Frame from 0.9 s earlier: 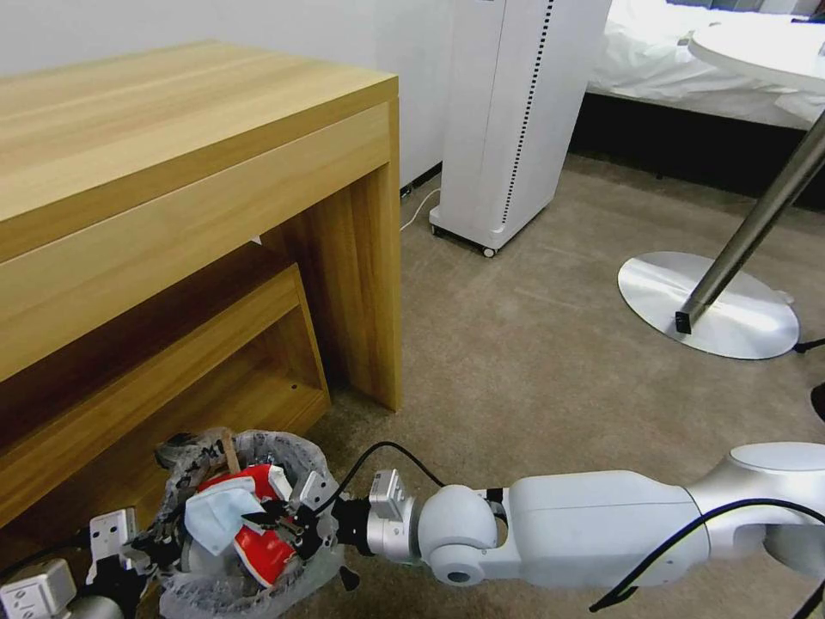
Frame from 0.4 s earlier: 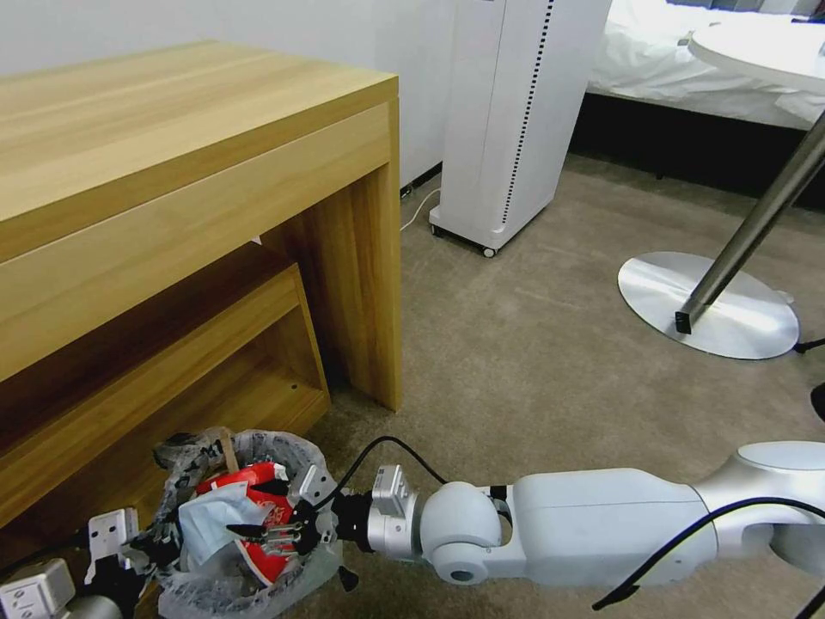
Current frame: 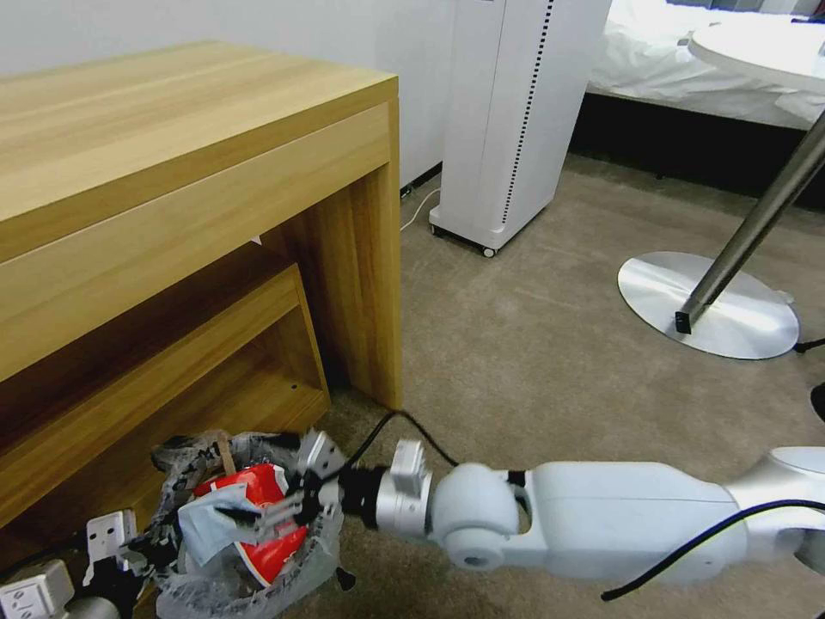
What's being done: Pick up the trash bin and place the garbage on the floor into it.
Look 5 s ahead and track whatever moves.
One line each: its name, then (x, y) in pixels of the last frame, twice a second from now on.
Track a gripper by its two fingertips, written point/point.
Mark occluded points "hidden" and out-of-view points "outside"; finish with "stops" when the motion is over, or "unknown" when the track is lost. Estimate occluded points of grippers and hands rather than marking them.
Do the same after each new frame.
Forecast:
trash bin with gray liner: (246, 533) (253, 545) (258, 555) (254, 557) (245, 555) (237, 553) stops
light blue face mask: (218, 522) (224, 538) (229, 551) (226, 555) (224, 554) (232, 554) (232, 556) stops
robot's left gripper: (178, 511)/(179, 511) (178, 527)/(179, 527) (189, 543)/(190, 542) (188, 552)/(188, 552) (170, 549)/(190, 541) (147, 557)/(202, 535) (123, 554)/(193, 529) (110, 528)/(186, 507) (110, 500)/(190, 486) (111, 483)/(191, 473) (106, 465)/(189, 457)
robot's right gripper: (262, 435)/(218, 506) (315, 293)/(260, 349) (402, 232)/(347, 268) (417, 229)/(362, 263) (418, 232)/(363, 266) (417, 235)/(363, 270) (411, 236)/(357, 271) (436, 232)/(383, 260) (504, 237)/(452, 251) (594, 239)/(537, 245) (690, 288)/(624, 278)

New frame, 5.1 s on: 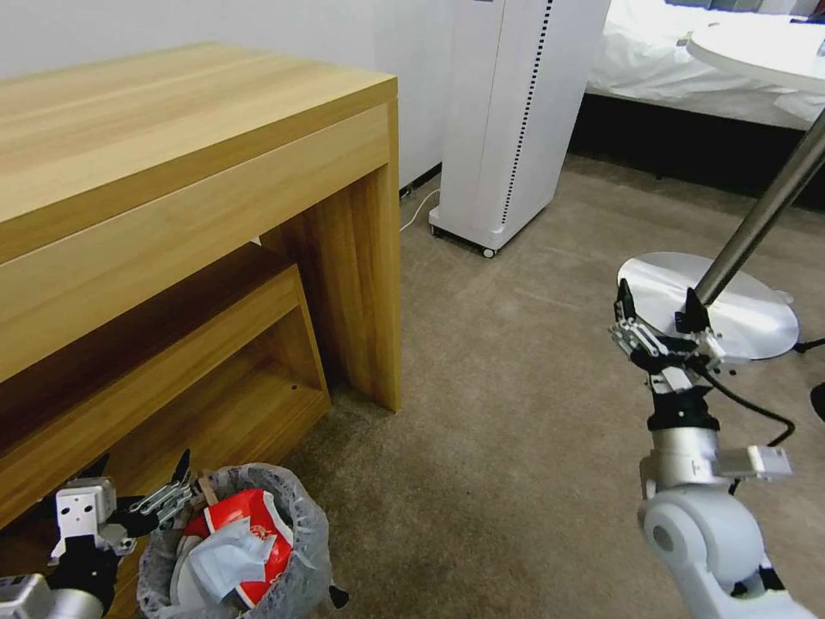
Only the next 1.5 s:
robot's right gripper: (695, 296)/(629, 285) (709, 342)/(639, 325) (694, 354)/(624, 339) (690, 355)/(621, 340)

